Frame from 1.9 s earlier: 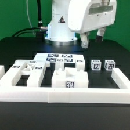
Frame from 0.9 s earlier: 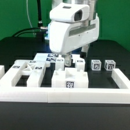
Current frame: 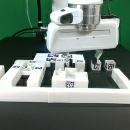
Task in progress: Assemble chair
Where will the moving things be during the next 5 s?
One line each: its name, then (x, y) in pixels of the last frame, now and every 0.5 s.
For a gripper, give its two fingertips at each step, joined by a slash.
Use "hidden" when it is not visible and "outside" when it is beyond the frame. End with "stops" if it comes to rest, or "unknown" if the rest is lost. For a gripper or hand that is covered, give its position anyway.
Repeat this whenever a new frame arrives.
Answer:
white chair seat: (70, 79) (70, 79) (70, 79) (70, 79) (75, 80) (80, 81) (86, 81) (94, 82) (99, 83) stops
gripper: (71, 65)/(93, 63) (69, 71)/(92, 70) (71, 81)/(93, 80) (77, 81)/(87, 80) (82, 81)/(83, 81) (87, 80)/(88, 80) (104, 83)/(105, 83) (113, 84)/(114, 84) (113, 84)/(114, 84) (97, 77)/(118, 75) (81, 61)/(104, 60)

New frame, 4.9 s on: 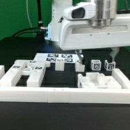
gripper: (85, 64)/(108, 62) (78, 59)/(99, 57) (70, 63)/(90, 62) (71, 62)/(91, 61) (72, 62)/(92, 60) (70, 63)/(89, 63) (70, 62)/(89, 62) (71, 65)/(90, 64) (76, 66)/(86, 66) (77, 62)/(85, 62) (78, 56)/(86, 55)

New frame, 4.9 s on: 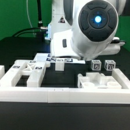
white chair leg: hidden (84, 47) (85, 49) (87, 52) (96, 53) (105, 56) (111, 60) (117, 64) (115, 67) (116, 70) (116, 71)
gripper: (78, 55)/(86, 54) (79, 53)/(88, 52) (79, 47)/(89, 46) (82, 45)/(92, 44) (94, 43)/(105, 43) (99, 45)/(110, 44) (102, 50)/(113, 49) (112, 54)/(123, 53) (110, 57)/(120, 56) (111, 60)/(122, 60) (111, 63)/(122, 62)

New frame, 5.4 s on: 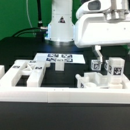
white chair seat: (99, 83) (99, 83) (99, 83) (99, 83) (99, 83) (99, 83) (101, 83) (104, 82) stops
white chair leg: (116, 72) (116, 72) (116, 72) (116, 72) (116, 72) (116, 72) (117, 72) (119, 72) stops
gripper: (104, 62)/(127, 60) (102, 57)/(126, 55) (100, 61)/(123, 59) (103, 61)/(125, 58) (107, 63)/(125, 60) (111, 62)/(121, 61) (112, 62)/(123, 62) (115, 62)/(126, 63) (114, 61)/(126, 63) (109, 61)/outside (108, 63)/outside

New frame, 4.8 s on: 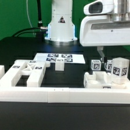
gripper: (108, 62)/outside (109, 63)/outside (112, 65)/(127, 62) (115, 64)/(124, 63) (114, 63)/(125, 63) (115, 63)/(126, 64) (116, 63)/(125, 65) (119, 63)/(124, 65) (114, 63)/outside (109, 64)/outside (108, 65)/outside

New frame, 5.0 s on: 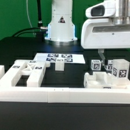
gripper: (108, 65)/outside (110, 66)/outside (115, 66)/(129, 64) (116, 65)/(127, 64) (115, 65)/(127, 66) (116, 65)/(126, 66) (120, 64)/(125, 66) (117, 63)/(128, 67) (113, 64)/outside (107, 64)/outside (108, 65)/outside

